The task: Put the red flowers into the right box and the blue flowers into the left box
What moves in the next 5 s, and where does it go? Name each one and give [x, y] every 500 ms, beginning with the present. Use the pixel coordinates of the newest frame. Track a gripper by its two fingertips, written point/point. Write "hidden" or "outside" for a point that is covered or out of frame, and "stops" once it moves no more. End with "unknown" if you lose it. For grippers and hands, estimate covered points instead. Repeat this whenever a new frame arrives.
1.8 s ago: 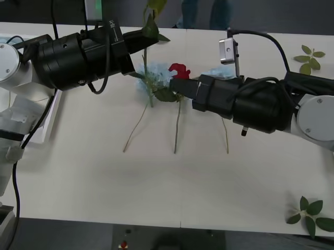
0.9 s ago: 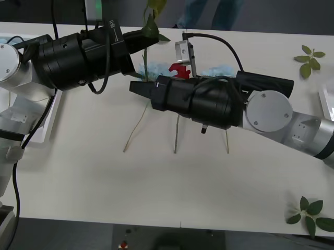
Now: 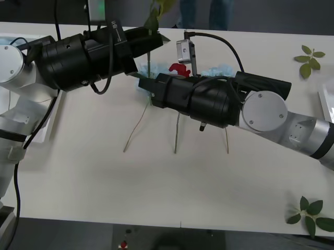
leafy long-stemmed flower: [153, 29] [194, 28] [252, 30] [291, 31] hidden hidden hidden hidden hidden hidden hidden
robot's left gripper: [160, 37]/[156, 29] [168, 47]/[155, 25] [161, 34]/[148, 15] [100, 62]/[88, 42] [93, 88]/[75, 79] [104, 94]/[81, 94] [119, 89]/[90, 88] [141, 94]/[112, 88] [154, 105]/[127, 98] [155, 111]/[129, 104] [158, 106]/[133, 100]
robot's right gripper: [140, 80]/[140, 80] [159, 75]/[160, 75] [248, 81]/[249, 81] outside outside outside outside outside outside [331, 92]/outside [272, 99]/[304, 98]

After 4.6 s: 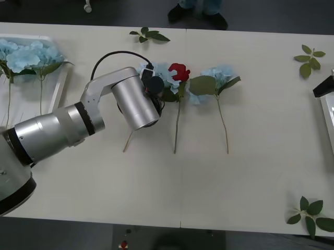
blue flower: [153, 93] [153, 93] [152, 92] [146, 90] [123, 76] [84, 48] [31, 30] [1, 21] [0, 35] [1, 61] [3, 81]
blue flower: [215, 94] [215, 94] [215, 94] [215, 94] [215, 94] [216, 93] [221, 92] [241, 64] [266, 25] [269, 0] [303, 3]
robot's left gripper: [157, 109]/[131, 102] [158, 107]/[133, 100] [148, 107]/[146, 106] [144, 105]/[144, 105] [117, 97]/[117, 97] [77, 66]/[77, 66] [27, 34]/[27, 34] outside outside outside [4, 86]/[4, 86]
robot's right gripper: [320, 93]/outside [268, 104]/[300, 102] [228, 111]/[257, 109] [213, 113]/[241, 111] [207, 114]/[232, 115] [215, 117]/[222, 117] [219, 121]/[220, 121] [256, 88]/[257, 88] [279, 47]/[279, 47] [312, 11]/[313, 11] outside

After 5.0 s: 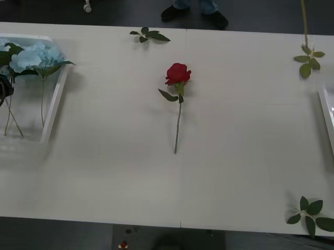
blue flower: [303, 3] [222, 5] [166, 9] [127, 18] [120, 13] [124, 8] [124, 6] stops
robot's left gripper: [4, 86]/[4, 86] [12, 91]/outside [12, 100]/outside [15, 71]/outside [58, 62]/[50, 60] [83, 48]/[82, 40] [106, 53]/[105, 43] [137, 69]/[133, 58] [149, 71]/[144, 62] [146, 66]/[146, 66] [147, 65]/[147, 65]
robot's right gripper: outside outside [166, 34]/[166, 34] [133, 45]/[133, 45] [124, 43]/[124, 42] [123, 33]/[123, 33] [116, 23]/[117, 23] [114, 20]/[115, 20] [114, 20]/[115, 20] [114, 20]/[115, 20] [103, 24]/[124, 17]

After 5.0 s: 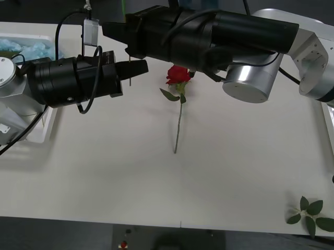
blue flower: [123, 4] [124, 4] [108, 3] [36, 4] hidden hidden hidden [1, 49] [0, 61] [0, 71] [0, 76]
red rose: [178, 95] [178, 95] [178, 95] [178, 95] [178, 95] [178, 95] [178, 95] [178, 95] [178, 95] [180, 94] [185, 92]
robot's left gripper: [147, 65]/[147, 65] [148, 64]/[148, 64] [136, 48]/[136, 48] [71, 50]/[71, 50] [11, 85]/[11, 85] outside outside outside [8, 111]/[7, 111] [5, 113]/[5, 113] [8, 110]/outside
robot's right gripper: [103, 24]/[124, 17] [98, 30]/[128, 19] [114, 21]/[144, 12] [175, 11]/[203, 2] [211, 90]/[241, 82] [222, 117]/[256, 115] [194, 117]/[227, 118] [179, 107]/[207, 110] [168, 106]/[194, 110] [172, 110]/[185, 111] [178, 113]/[179, 113]

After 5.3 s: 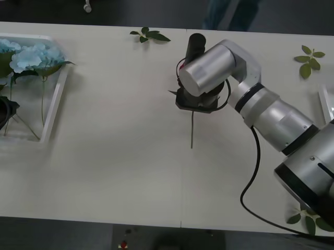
blue flower: [0, 78] [0, 83] [1, 88] stops
red rose: [189, 91] [221, 70] [294, 39] hidden hidden hidden hidden hidden hidden hidden hidden
robot's left gripper: [15, 106]/outside outside outside outside [55, 38]/[44, 44] [101, 91]/[96, 73] [130, 130]/[137, 100] [122, 138]/[132, 107] [106, 131]/[115, 100] [109, 140]/[117, 109] [109, 131]/[115, 100]
robot's right gripper: [192, 107]/[192, 107] [224, 86]/[225, 86] [312, 57]/[313, 57] outside outside outside outside outside outside [311, 98]/[330, 69] [284, 115]/[290, 80]

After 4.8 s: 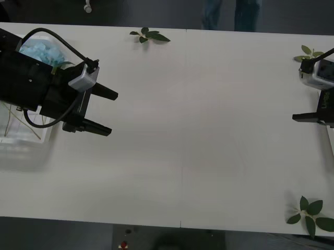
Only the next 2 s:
robot's left gripper: [110, 130]/[116, 99] [109, 131]/[116, 100] [113, 109]/[112, 79] [111, 105]/[109, 75] [111, 109]/[109, 80]
robot's right gripper: [296, 114]/[304, 79] [259, 121]/[261, 91] [247, 117]/[248, 90] stops

